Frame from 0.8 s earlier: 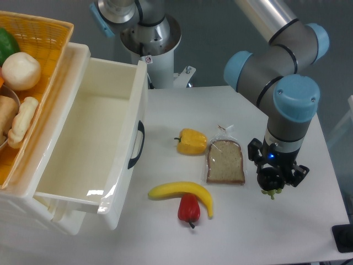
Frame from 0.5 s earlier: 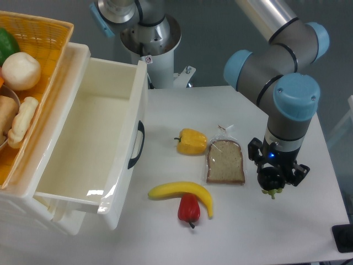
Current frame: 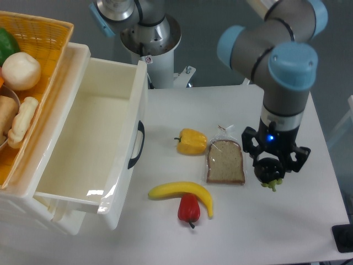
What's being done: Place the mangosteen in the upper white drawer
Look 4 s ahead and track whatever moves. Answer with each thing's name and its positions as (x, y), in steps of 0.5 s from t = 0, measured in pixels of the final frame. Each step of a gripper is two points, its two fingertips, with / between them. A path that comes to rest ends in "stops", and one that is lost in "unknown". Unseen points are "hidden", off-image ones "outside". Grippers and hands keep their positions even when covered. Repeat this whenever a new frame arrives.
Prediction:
dark mangosteen with green stem: (269, 172) (211, 157) (154, 142) (97, 126) (91, 119) (89, 123) (94, 138) (100, 149) (101, 151)
gripper: (283, 170)/(273, 165) (236, 154)/(224, 151) (146, 143)/(137, 138) (108, 128)/(100, 123) (107, 118)/(102, 111) (104, 127)/(99, 116) (108, 139)/(98, 113) (107, 139)/(95, 110) (136, 142)/(118, 115)

